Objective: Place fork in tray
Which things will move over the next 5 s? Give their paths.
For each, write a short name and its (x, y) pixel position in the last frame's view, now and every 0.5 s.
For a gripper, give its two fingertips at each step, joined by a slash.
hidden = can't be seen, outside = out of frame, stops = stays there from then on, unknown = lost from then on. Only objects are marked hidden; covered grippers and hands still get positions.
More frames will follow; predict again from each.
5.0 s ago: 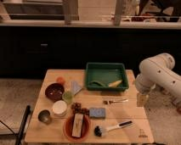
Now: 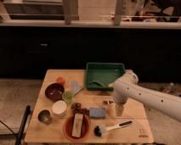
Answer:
robot's right gripper: (118, 114)/(113, 96) (117, 115)/(112, 97) (117, 112)/(111, 95) (118, 110)/(112, 93) (120, 109)/(115, 93) (117, 111)/(112, 95) (115, 107)/(112, 99) (114, 103)/(114, 102) (117, 105)/(116, 104) (117, 104)/(117, 103) (118, 101)/(117, 99)

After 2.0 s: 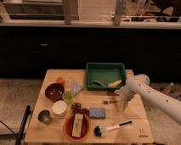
metal fork: (115, 102) (115, 102) (115, 102) (116, 103) (117, 104) (117, 102) (118, 100) (116, 98) (114, 96) (112, 94) (111, 92)
robot's right gripper: (120, 109)/(115, 93) (117, 111)/(112, 95) (115, 107)/(112, 99) (114, 103)/(114, 102) (117, 105)/(116, 104) (117, 104)/(117, 103) (118, 101)/(117, 99) (118, 96)/(117, 95) (116, 92)/(116, 91) (114, 90)/(114, 89) (112, 88)/(112, 87)

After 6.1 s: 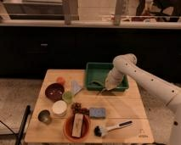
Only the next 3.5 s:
metal fork: (107, 88) (107, 83) (109, 74) (109, 73) (109, 73) (109, 74) (109, 79) (109, 80)
robot's right gripper: (108, 88)/(107, 87) (108, 82)/(107, 81) (110, 76)/(109, 75) (109, 76)/(109, 75) (109, 77)/(108, 73) (110, 81)/(108, 67) (110, 81)/(107, 66) (109, 80)/(106, 64)

